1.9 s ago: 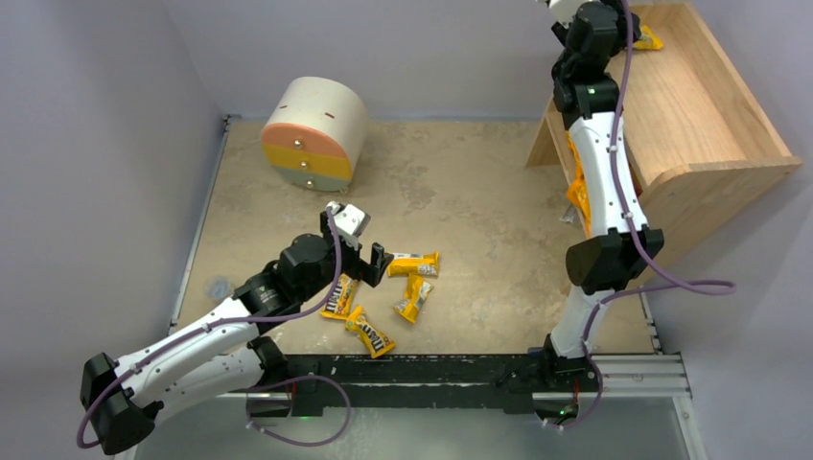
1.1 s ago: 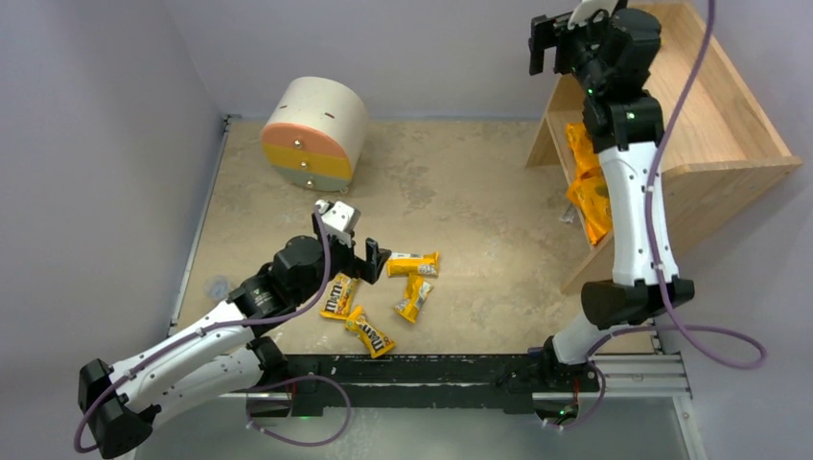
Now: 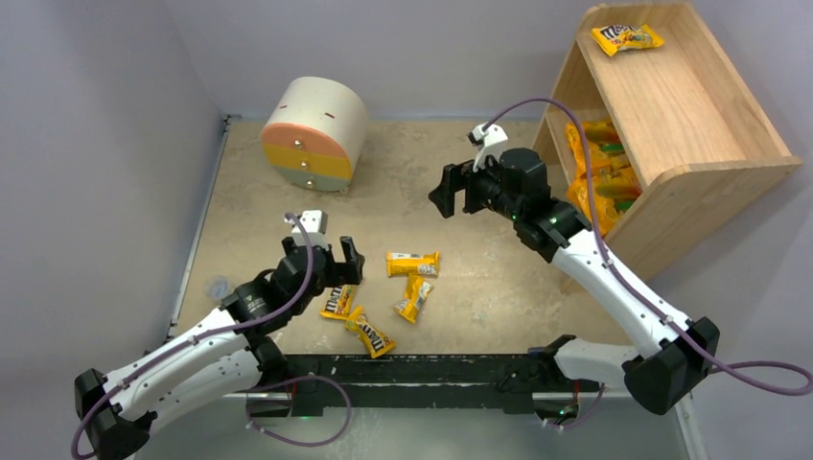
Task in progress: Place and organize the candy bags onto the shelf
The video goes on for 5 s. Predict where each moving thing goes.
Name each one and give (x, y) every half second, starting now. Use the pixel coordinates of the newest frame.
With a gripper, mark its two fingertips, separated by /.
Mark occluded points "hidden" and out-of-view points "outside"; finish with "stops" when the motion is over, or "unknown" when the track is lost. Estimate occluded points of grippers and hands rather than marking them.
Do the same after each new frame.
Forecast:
yellow M&M's candy bag: (413, 264) (413, 264) (413, 267) (403, 251) (376, 245) (381, 268) (390, 288) (389, 290) (387, 275) (390, 254) (393, 255)
robot's left gripper: (324, 256)/(362, 256) (318, 270)/(356, 268) (315, 279)/(352, 277) (319, 275)/(355, 273) (373, 267)/(385, 302) (397, 273)/(399, 316) (394, 261)/(397, 310) (412, 281)/(410, 302) (410, 283)/(410, 294) (406, 251)/(410, 257) (397, 251)/(408, 264)
robot's right gripper: (430, 194)/(462, 181) (392, 276)/(410, 246) (399, 277)/(406, 256) (391, 253)/(395, 244) (369, 244)/(368, 237) (379, 274)/(374, 268) (386, 289)/(381, 282) (386, 294)/(380, 286) (385, 295)/(368, 260) (376, 255)/(386, 222) (379, 255)/(380, 249)

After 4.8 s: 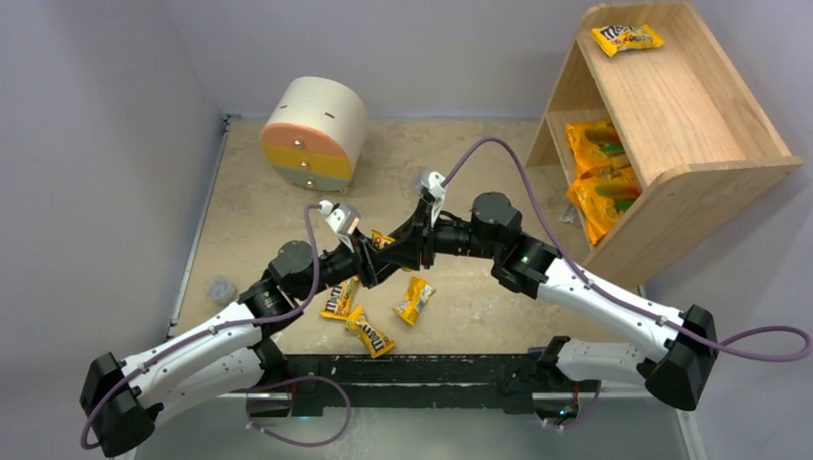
yellow M&M's candy bag: (391, 249) (395, 263) (396, 275) (393, 264) (381, 218) (379, 199) (381, 206) (379, 206) (375, 203) (382, 234) (392, 238)
robot's left gripper: (403, 251)/(408, 256) (387, 257)/(403, 281) (398, 275)/(402, 290) (395, 268)/(397, 270) (386, 214)/(388, 214) (380, 196)/(382, 195) (383, 203)/(386, 203) (383, 205)/(385, 204) (376, 202)/(378, 202) (384, 241)/(385, 245) (400, 235)/(400, 239)
robot's right gripper: (378, 249)/(381, 241) (381, 269)/(381, 263) (386, 268)/(387, 265) (385, 267)/(398, 242) (401, 254)/(418, 237) (410, 259)/(430, 218) (392, 249)/(401, 211) (386, 242)/(390, 223) (400, 249)/(406, 228) (408, 251)/(416, 223) (396, 252)/(407, 223)

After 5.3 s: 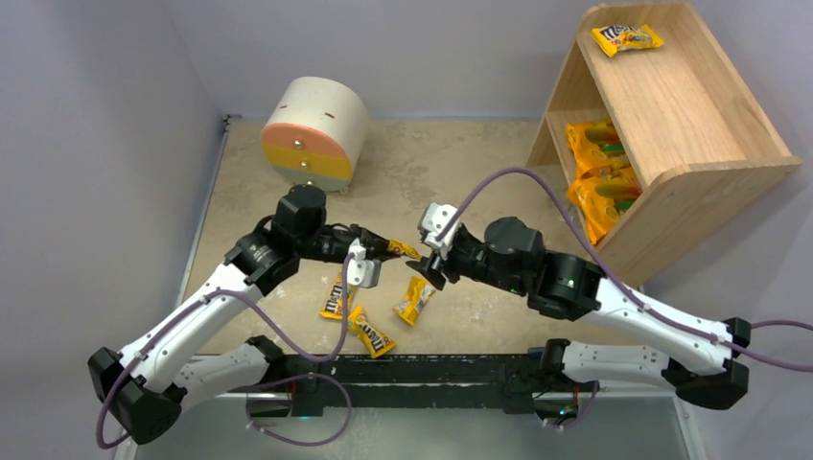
yellow M&M's candy bag: (399, 249) (401, 260) (401, 263) (401, 264) (413, 241) (409, 219) (396, 221) (396, 229) (410, 205) (422, 205) (422, 232)
robot's left gripper: (401, 249)/(401, 253) (406, 262)/(405, 266) (406, 267)/(405, 270) (405, 269)/(404, 273) (394, 219)/(400, 260) (372, 221)/(389, 235) (379, 220)/(380, 238) (377, 224)/(377, 229) (387, 204)/(388, 206) (405, 193)/(408, 193) (406, 222)/(409, 221)
robot's right gripper: (407, 260)/(419, 232) (402, 271)/(412, 254) (398, 270)/(407, 257) (402, 269)/(408, 262) (425, 246)/(425, 246) (414, 212)/(414, 212) (404, 222)/(404, 222) (413, 233)/(413, 233) (415, 245)/(446, 221) (438, 258)/(463, 220) (422, 263)/(432, 226)

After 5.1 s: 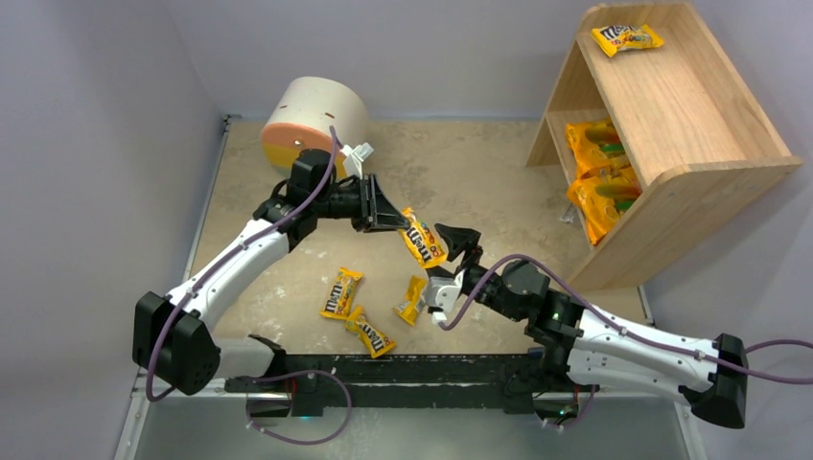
yellow M&M's candy bag: (422, 238) (418, 238) (430, 203) hidden hidden hidden hidden hidden hidden (634, 65) (634, 65)
robot's left gripper: (406, 225)/(409, 223) (406, 228)/(409, 227) (389, 225)/(409, 220) (307, 211)/(340, 200) (311, 221)/(347, 211) (310, 226)/(347, 217) (305, 227)/(343, 219) (301, 226)/(340, 220) (300, 227)/(339, 220) (298, 238)/(337, 231) (301, 244)/(339, 236)
robot's right gripper: (423, 260)/(433, 226) (421, 249)/(423, 243) (427, 223)/(427, 222) (512, 104)/(513, 103) (618, 14)/(619, 14) (678, 36)/(679, 36) (623, 58)/(644, 47) (569, 69)/(610, 44) (520, 72)/(562, 64) (422, 249)/(456, 245) (391, 320)/(419, 296)

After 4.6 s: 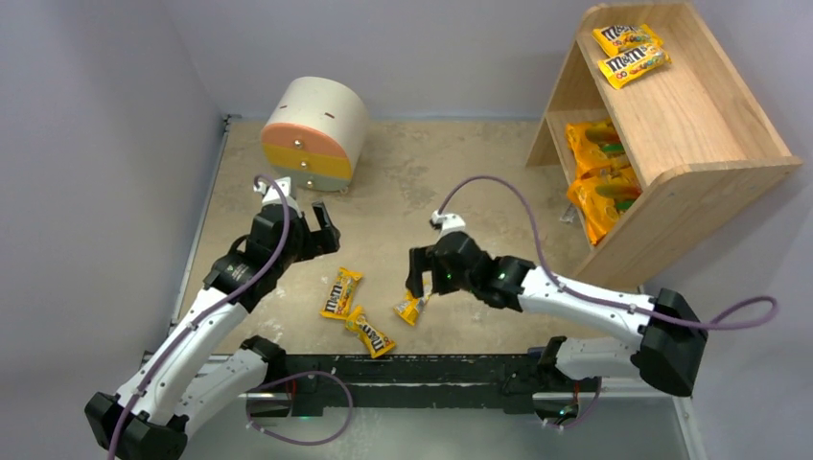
yellow M&M's candy bag: (414, 300) (414, 300) (414, 300) (413, 293) (407, 269) (398, 297) (395, 300) (393, 301) (387, 280) (392, 248) (381, 253)
robot's left gripper: (299, 240)/(337, 232) (302, 244)/(340, 236) (303, 244)/(340, 236) (309, 237)/(346, 231) (357, 233)/(382, 246) (386, 265)/(382, 308) (403, 289)/(393, 321) (402, 306)/(400, 310) (407, 278)/(407, 280) (400, 239)/(402, 239) (389, 247)/(391, 245)
robot's right gripper: (408, 282)/(442, 274) (385, 323)/(410, 298) (402, 313)/(415, 302) (406, 302)/(408, 300) (395, 276)/(396, 275) (401, 297)/(401, 296) (394, 302)/(393, 300) (390, 300)/(390, 298) (388, 280)/(400, 251) (397, 271)/(418, 233) (381, 281)/(393, 249)

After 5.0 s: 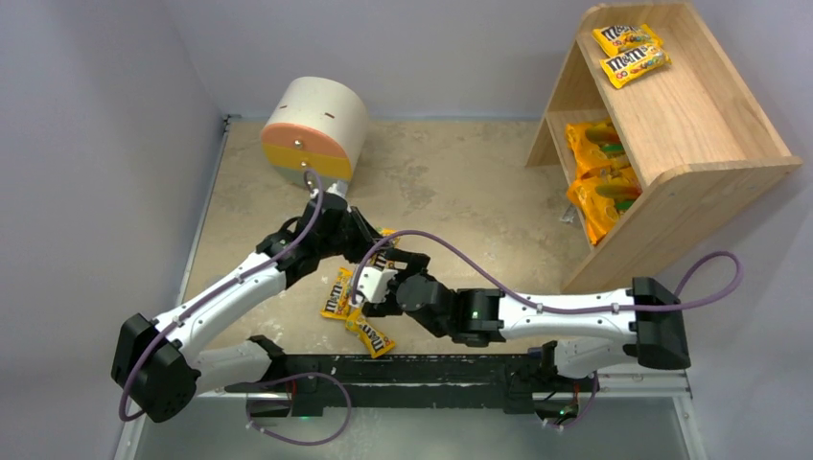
yellow M&M's candy bag: (381, 253) (381, 256) (381, 258) (420, 174) hidden hidden (652, 84) (654, 82) hidden hidden (654, 81)
robot's left gripper: (390, 246)/(391, 245) (390, 251)/(392, 249) (378, 260)/(400, 241) (309, 220)/(340, 198) (287, 224)/(323, 206) (292, 224)/(330, 209) (297, 224)/(334, 210) stops
robot's right gripper: (380, 283)/(394, 249) (380, 268)/(385, 255) (382, 263)/(383, 260) (413, 216)/(418, 212) (554, 62)/(563, 61) (670, 48)/(679, 46) (642, 85)/(649, 82) (630, 85)/(651, 76) (594, 91)/(649, 68) (579, 53)/(638, 44) (569, 45)/(620, 47)

